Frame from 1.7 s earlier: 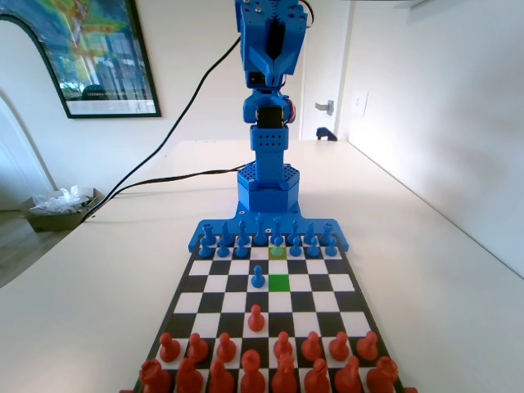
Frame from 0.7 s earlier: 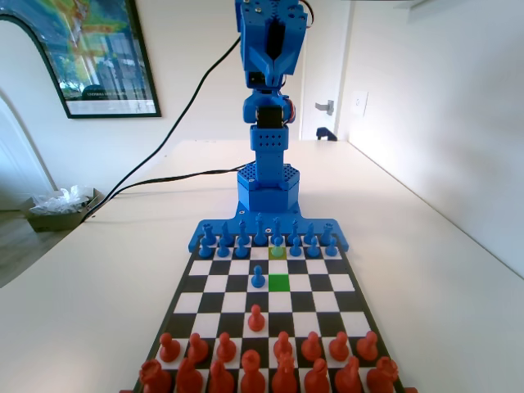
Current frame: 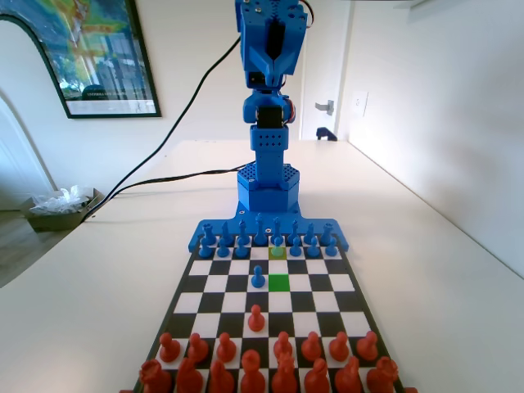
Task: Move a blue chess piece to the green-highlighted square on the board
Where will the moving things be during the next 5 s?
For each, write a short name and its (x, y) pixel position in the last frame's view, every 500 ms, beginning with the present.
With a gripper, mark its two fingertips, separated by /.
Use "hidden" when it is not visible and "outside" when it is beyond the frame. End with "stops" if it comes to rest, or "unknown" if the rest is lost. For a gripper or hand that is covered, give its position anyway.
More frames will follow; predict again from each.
gripper: (265, 100)/(265, 100) (265, 100)/(265, 100) (265, 100)/(265, 100) (264, 100)/(269, 101) (265, 99)/(269, 99) (282, 61)/(287, 61) (276, 133)/(278, 133) (281, 185)/(282, 185) (280, 225)/(282, 225) (277, 237)/(279, 238) (272, 246)/(274, 248)

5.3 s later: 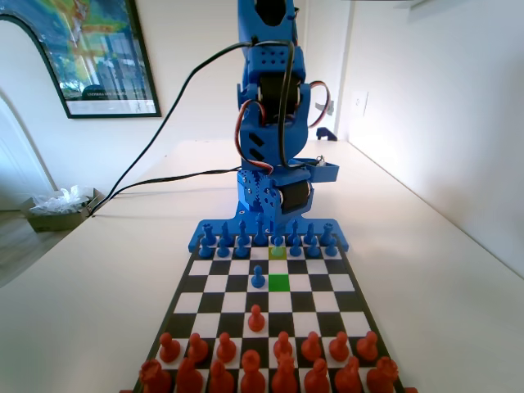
blue pawn: (278, 247) (278, 247) (278, 247) (278, 247) (278, 247) (278, 247) (276, 245) (278, 251) (279, 262) (280, 273) (279, 277)
gripper: (272, 248)/(274, 250) (272, 250)/(275, 253) (271, 254)/(276, 258) (270, 258)/(273, 262) (274, 260)/(277, 263) (273, 261)/(274, 262) (268, 258)/(269, 259) (273, 265)/(275, 267) (277, 282)/(278, 283) (274, 289)/(275, 290) (272, 289)/(273, 290)

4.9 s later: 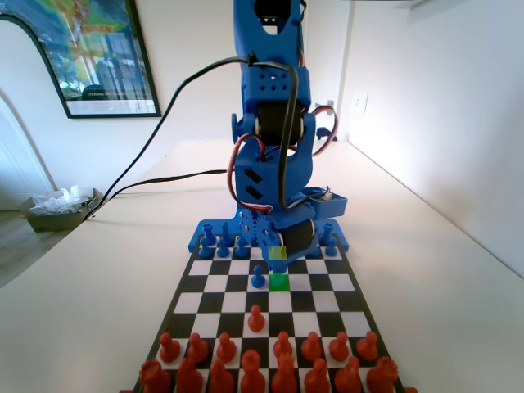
gripper: (272, 289)/(273, 290) (269, 289)/(272, 293) (272, 291)/(278, 297) (292, 245)/(295, 246) (304, 155)/(304, 155) (283, 79)/(283, 79) (263, 87)/(263, 87) (264, 95)/(265, 95) (264, 97)/(277, 99) stops

